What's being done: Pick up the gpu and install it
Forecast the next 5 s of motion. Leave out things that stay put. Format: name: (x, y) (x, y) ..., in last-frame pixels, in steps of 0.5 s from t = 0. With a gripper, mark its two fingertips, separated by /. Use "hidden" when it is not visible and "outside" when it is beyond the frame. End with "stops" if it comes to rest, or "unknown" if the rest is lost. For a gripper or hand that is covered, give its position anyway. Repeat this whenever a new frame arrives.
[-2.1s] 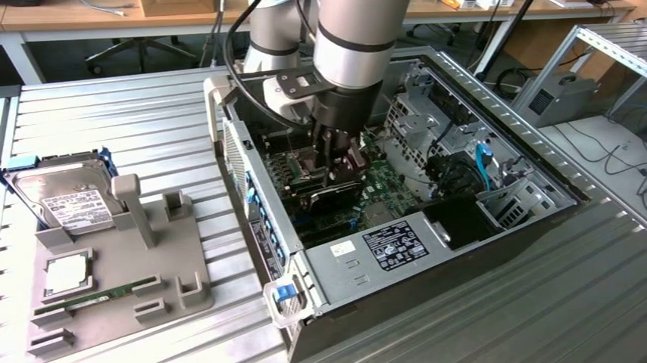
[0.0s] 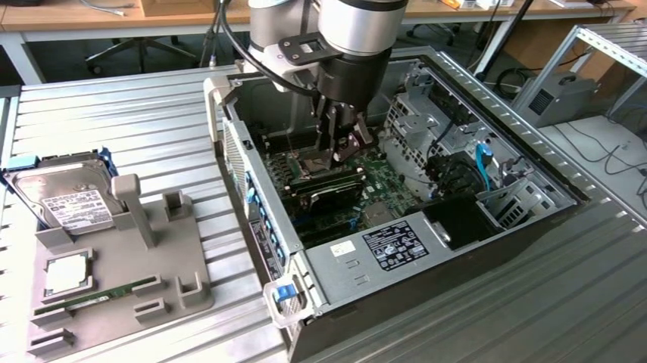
gripper: (324, 148)/(334, 164) (324, 148)/(334, 164) (326, 151)/(332, 161) (329, 156)/(329, 156) (329, 156)/(329, 156) (329, 156)/(329, 156) (332, 156)/(332, 156) (332, 156)/(332, 156) (331, 161)/(331, 161) (330, 166)/(330, 166) (328, 171)/(328, 171)

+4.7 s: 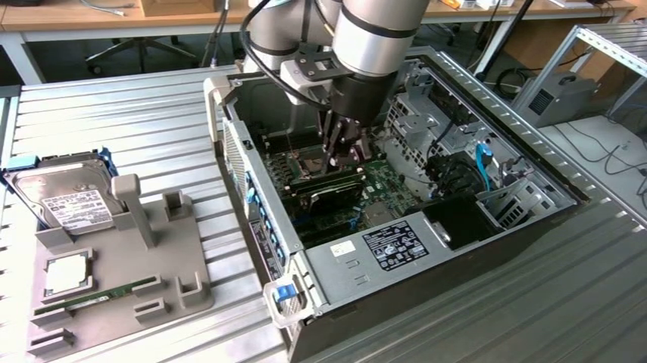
gripper: (329, 167)/(329, 168) (328, 172)/(328, 173) (328, 173)/(328, 174) (326, 174)/(327, 175) (325, 178)/(325, 179) (324, 181)/(324, 181) stops

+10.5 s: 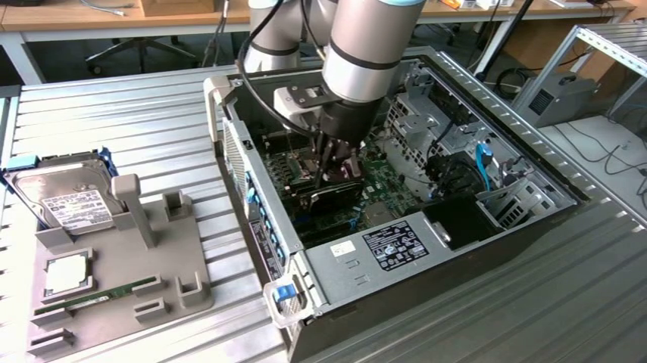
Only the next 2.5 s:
gripper: (323, 182)/(323, 182) (324, 175)/(324, 176) (326, 169)/(326, 170) (327, 165)/(327, 166) stops

